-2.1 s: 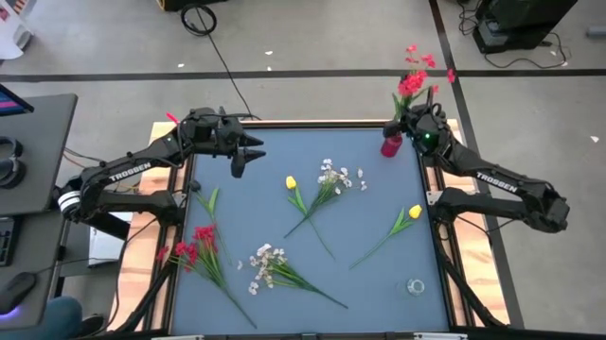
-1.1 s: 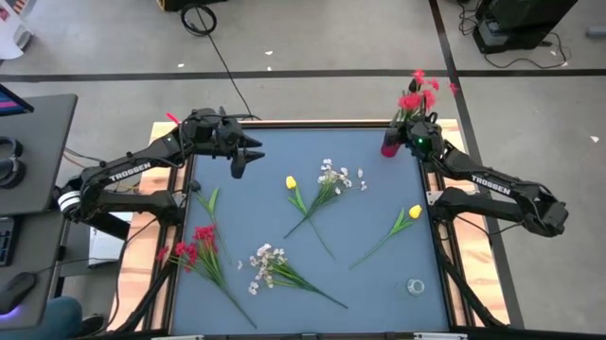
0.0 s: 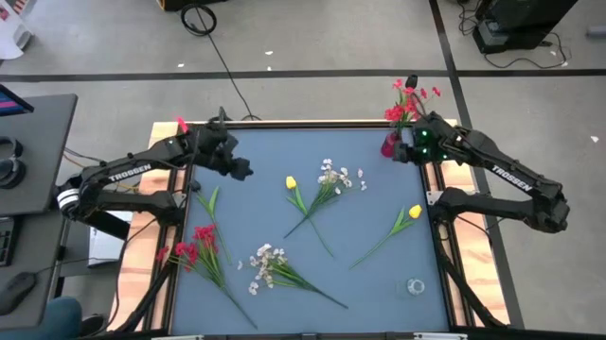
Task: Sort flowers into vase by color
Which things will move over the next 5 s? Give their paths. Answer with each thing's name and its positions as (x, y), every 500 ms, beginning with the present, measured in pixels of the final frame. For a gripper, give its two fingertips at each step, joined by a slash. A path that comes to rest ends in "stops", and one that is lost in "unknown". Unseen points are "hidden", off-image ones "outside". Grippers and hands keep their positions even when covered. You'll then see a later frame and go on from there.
black tulip: (210, 215) (210, 215) (210, 215) (210, 215) (210, 215) (211, 213) (255, 183) (300, 153) (317, 149) (327, 151) (327, 151)
robot's left gripper: (245, 172)/(252, 174) (231, 195)/(239, 195) (214, 195)/(222, 193) (206, 217)/(215, 216) (208, 219)/(216, 219) (216, 217)/(217, 217) (267, 185)/(268, 185) (309, 166)/(309, 166) (324, 171)/(324, 171) stops
robot's right gripper: (393, 157)/(401, 158) (384, 174)/(392, 172) (370, 188)/(377, 187) (370, 187)/(376, 186) (370, 189)/(376, 188) (370, 189)/(376, 188) (356, 183)/(360, 181) (334, 181)/(335, 175) (322, 179)/(323, 172) stops

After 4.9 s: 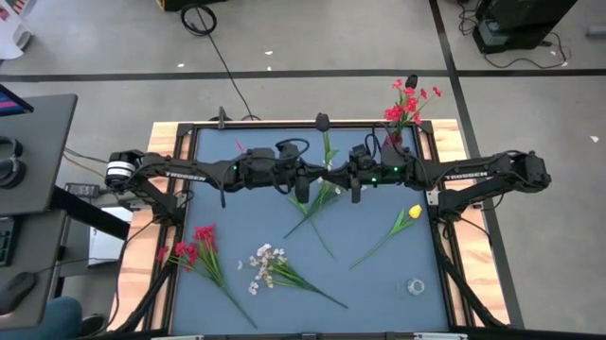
black tulip: (327, 151) (330, 150) (352, 143) (375, 135) (400, 124) (441, 108) (442, 108) (444, 108) (438, 109) (424, 111) (416, 119)
robot's left gripper: (326, 170)/(326, 171) (319, 159)/(321, 166) (268, 132)/(274, 146) stops
robot's right gripper: (322, 175)/(322, 175) (326, 172)/(326, 172) (350, 164)/(350, 164) (366, 156)/(366, 156) (390, 143)/(390, 143) (434, 122)/(434, 122) (432, 124)/(432, 124) (429, 120)/(429, 120) (421, 115)/(421, 115) (414, 118)/(414, 118) (406, 122)/(411, 121)

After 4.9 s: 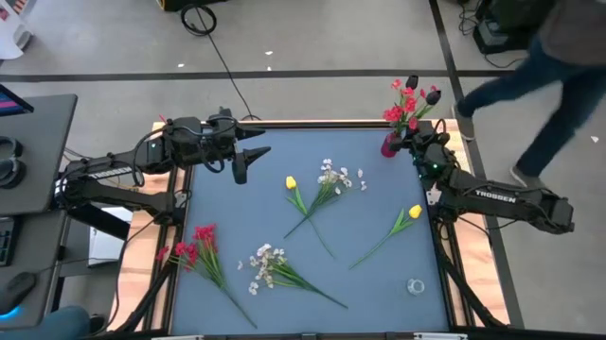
black tulip: (418, 114) (412, 129) stops
robot's left gripper: (265, 132)/(270, 148) (265, 132)/(270, 148) (265, 132)/(270, 148) (265, 128)/(270, 145) (263, 128)/(268, 141) (239, 173)/(248, 181) (222, 207)/(232, 210) (220, 276)/(230, 276) (215, 285)/(225, 286) (218, 279)/(228, 279) (224, 279)/(225, 279)
robot's right gripper: (408, 120)/(411, 120) (400, 126)/(410, 123) (400, 154)/(408, 151) (388, 181)/(393, 179) (362, 196)/(368, 196) (329, 224)/(334, 225) (334, 240)/(339, 239) (351, 266)/(355, 261) (355, 270)/(359, 265) (358, 274)/(362, 268) (360, 275)/(363, 269)

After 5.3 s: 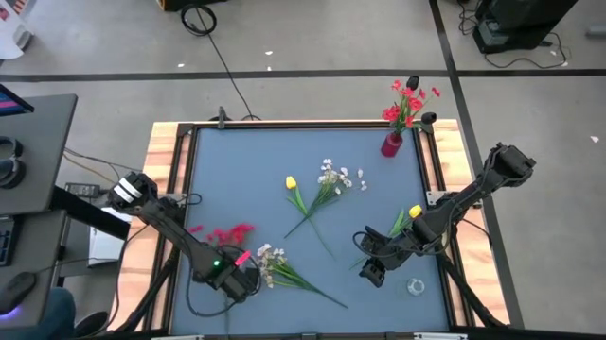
large red flower bunch: (224, 264) (225, 263) (226, 263) (226, 262) (238, 229) (269, 196) (293, 179) (310, 181) (318, 172) (323, 160) (328, 148)
robot's left gripper: (230, 279)/(231, 279) (225, 276)/(235, 277) (225, 276)/(237, 277) (226, 273)/(227, 273) (232, 240)/(232, 241) (276, 217)/(276, 217) (300, 200)/(300, 201) (319, 205)/(319, 206) (323, 198)/(323, 199) (321, 189)/(323, 198) (293, 175)/(296, 189)
robot's right gripper: (360, 276)/(363, 270) (360, 276)/(363, 270) (362, 278)/(365, 272) (362, 277)/(365, 271) (349, 267)/(353, 262) (332, 239)/(334, 234) (323, 227)/(323, 216) (317, 214)/(318, 204) (317, 216)/(317, 207) (316, 201)/(317, 200) (330, 183)/(330, 182)

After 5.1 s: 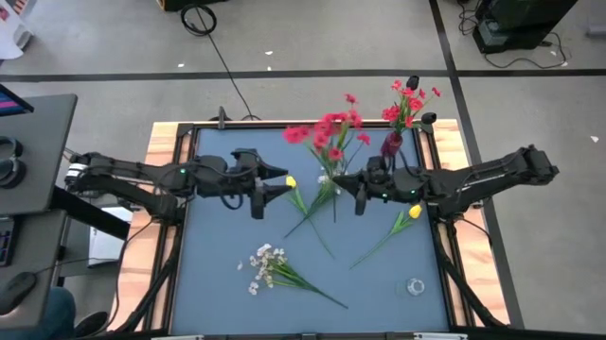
large red flower bunch: (329, 145) (355, 137) (382, 130) (401, 128) (402, 150) (405, 164) (404, 176) (406, 183) (422, 165) (415, 135) (408, 129)
robot's left gripper: (288, 173)/(291, 187) (270, 168)/(276, 183) (256, 174)/(261, 185) stops
robot's right gripper: (334, 178)/(334, 178) (355, 162)/(356, 162) (382, 155)/(383, 155) (396, 153)/(397, 153) (387, 181)/(388, 180) (390, 182)/(390, 182) (390, 176)/(390, 176) (393, 182)/(393, 181) (410, 160)/(410, 159) (413, 143)/(413, 142) (405, 134)/(405, 133)

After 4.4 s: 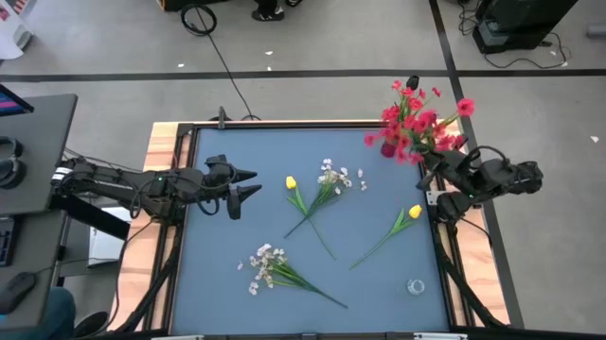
large red flower bunch: (417, 136) (409, 130) (402, 124) (395, 130) (395, 133) (391, 130) (391, 127) (392, 115) (388, 111) (383, 113) (382, 113)
robot's right gripper: (415, 144)/(415, 143) (408, 136)/(408, 136) (395, 129)/(395, 129) (388, 134)/(389, 134) (386, 137)/(387, 137) (388, 137)/(388, 136) (388, 139)/(388, 139) (393, 128)/(394, 128) (393, 120)/(394, 120) stops

